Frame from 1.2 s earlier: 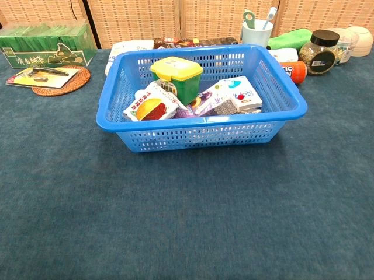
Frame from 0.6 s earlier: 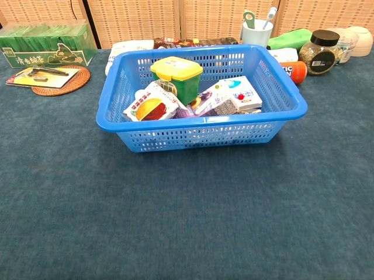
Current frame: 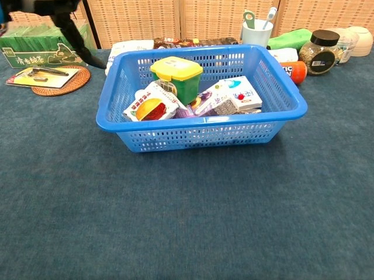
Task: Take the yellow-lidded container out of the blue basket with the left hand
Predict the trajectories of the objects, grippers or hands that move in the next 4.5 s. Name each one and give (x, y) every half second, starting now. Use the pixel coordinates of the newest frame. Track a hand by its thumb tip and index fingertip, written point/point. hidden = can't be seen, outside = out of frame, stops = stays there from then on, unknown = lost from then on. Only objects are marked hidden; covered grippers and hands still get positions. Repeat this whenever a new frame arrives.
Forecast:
green container with yellow lid: (176, 81) (176, 81) (176, 82) (175, 75) (153, 36) (49, 8) (47, 65) (60, 85) (71, 94) (71, 94)
left robot hand: (106, 67)/(149, 0) (153, 83)/(197, 30) (171, 92)/(202, 56) (180, 91)/(201, 69) (161, 53)/(182, 30) (64, 19)/(78, 2) (60, 79)/(73, 56) (68, 96)/(86, 65) (74, 103)/(98, 60) outside

